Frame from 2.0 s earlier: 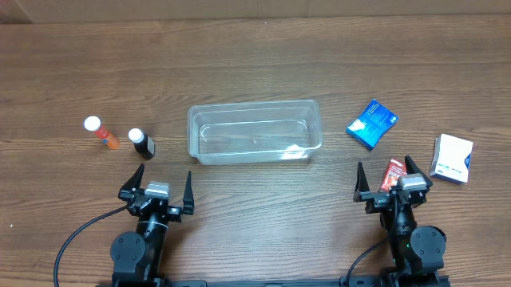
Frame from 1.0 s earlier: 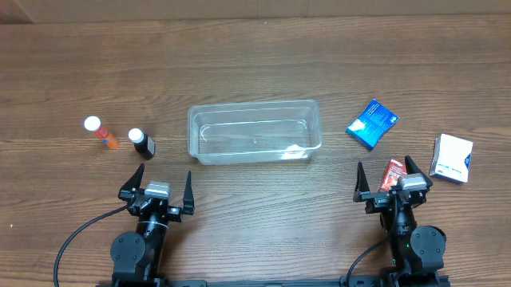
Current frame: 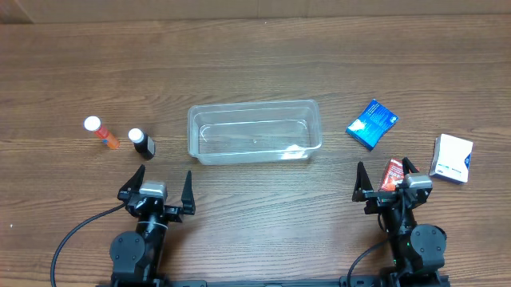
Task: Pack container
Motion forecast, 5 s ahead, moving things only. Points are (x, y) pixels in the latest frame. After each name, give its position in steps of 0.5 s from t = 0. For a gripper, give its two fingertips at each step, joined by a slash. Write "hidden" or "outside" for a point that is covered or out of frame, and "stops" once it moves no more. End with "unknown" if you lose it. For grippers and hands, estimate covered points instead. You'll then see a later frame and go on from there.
dark bottle with white cap: (141, 143) hidden hidden (141, 143) (141, 143) (141, 143) (141, 143) (141, 143) (148, 114) (204, 107) (207, 127)
robot's left gripper: (145, 167)/(188, 173) (132, 163)/(179, 167) (136, 161)/(182, 162) (112, 148)/(156, 137) (125, 148)/(164, 138) (125, 141)/(160, 134) (131, 140)/(148, 137) (135, 141)/(144, 139) (139, 112)/(149, 110) (198, 105)/(209, 105) (202, 124)/(212, 123)
robot's right gripper: (361, 165)/(403, 161) (364, 142)/(408, 141) (350, 137)/(391, 139) stops

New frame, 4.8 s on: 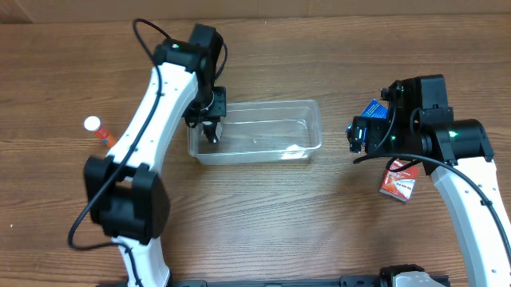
orange tube with white cap: (101, 133) (101, 133) (101, 133) (101, 133) (101, 133) (101, 133) (101, 133) (99, 134) (106, 120) hidden hidden
robot's left gripper: (204, 121)/(213, 120) (198, 121)/(208, 120) (193, 122)/(211, 121) (173, 109)/(206, 106) (67, 134)/(109, 108) (71, 140)/(106, 115) (89, 148)/(118, 128) (99, 142)/(109, 134) (96, 129)/(106, 123) (159, 108)/(172, 105) (209, 144)/(221, 143)

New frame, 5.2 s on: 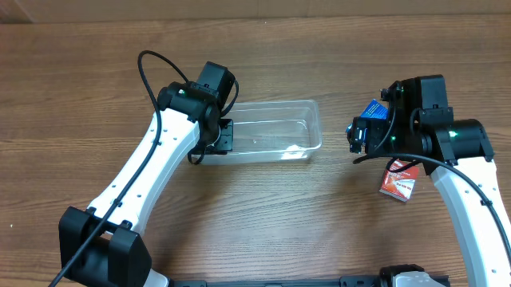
blue box: (372, 124) (372, 124) (372, 124) (372, 124) (372, 124) (372, 124) (372, 124) (372, 126) (371, 128) (371, 121) (371, 104)
robot's left gripper: (208, 148)/(220, 148) (201, 150)/(212, 150) (188, 150)/(215, 148) (187, 150)/(216, 148) (183, 126)/(225, 125) (120, 105)/(168, 92) (117, 111)/(164, 96) stops
robot's right gripper: (350, 138)/(391, 140) (350, 138)/(391, 140) (350, 139)/(391, 141) (350, 139)/(391, 141) (350, 138)/(391, 143) (380, 64)/(423, 80) (364, 112)/(397, 128) (360, 118)/(393, 134) (361, 124)/(386, 136) (362, 127)/(386, 138) (360, 100)/(389, 108)

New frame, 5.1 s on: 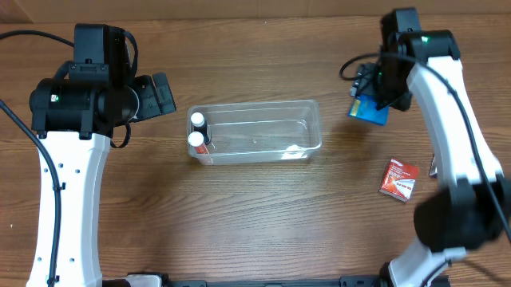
blue box: (370, 102) (314, 105) (292, 124) (292, 129) (292, 134) stops
white plaster box: (452, 159) (452, 159) (452, 159) (452, 159) (452, 159) (452, 159) (452, 159) (451, 162) (440, 157) stops
robot's right gripper: (354, 94)/(385, 101) (287, 115)/(319, 109) (280, 127)/(308, 122) (275, 129)/(312, 122) (296, 103)/(338, 100) (461, 86)/(500, 113) (445, 129)/(481, 150) (448, 143)/(483, 163) (431, 150)/(463, 170) (429, 149)/(461, 169) (426, 147)/(448, 161)

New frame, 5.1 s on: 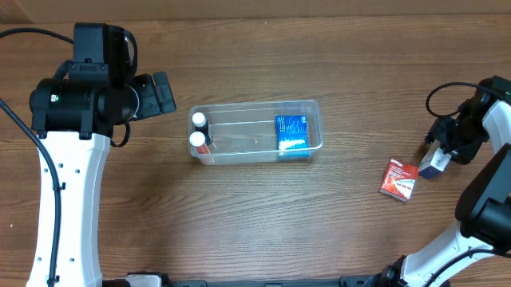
white plaster box: (438, 157) (439, 147) (441, 137) (402, 108) (318, 97) (260, 110) (256, 117) (255, 124) (240, 132) (226, 138) (226, 138)
robot's right gripper: (426, 145)/(447, 157) (430, 148)/(443, 156) (436, 136)/(447, 143) (415, 83)/(428, 88) (299, 94)/(312, 92) (252, 107)/(264, 106) (247, 110)/(259, 111) (248, 117)/(260, 119) (236, 116)/(272, 121) stops

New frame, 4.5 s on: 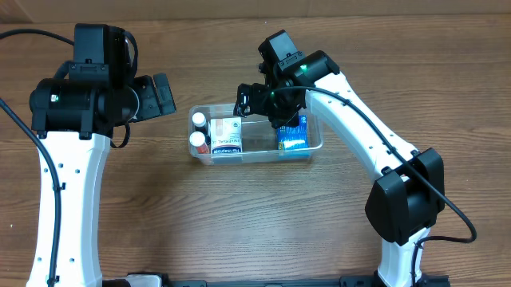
red and white box: hidden hidden (397, 178) (397, 178) (397, 178) (396, 178) (396, 178) (393, 176) (385, 157) (318, 114) (268, 122)
robot's right gripper: (236, 116)/(272, 121) (237, 118)/(273, 123) (252, 122)/(290, 126) (402, 86)/(442, 111) (391, 156)/(427, 174) (380, 164)/(415, 179) (381, 171)/(408, 183) (383, 172)/(405, 182) (373, 154)/(397, 163) (295, 103)/(321, 101) (247, 127)/(271, 124)

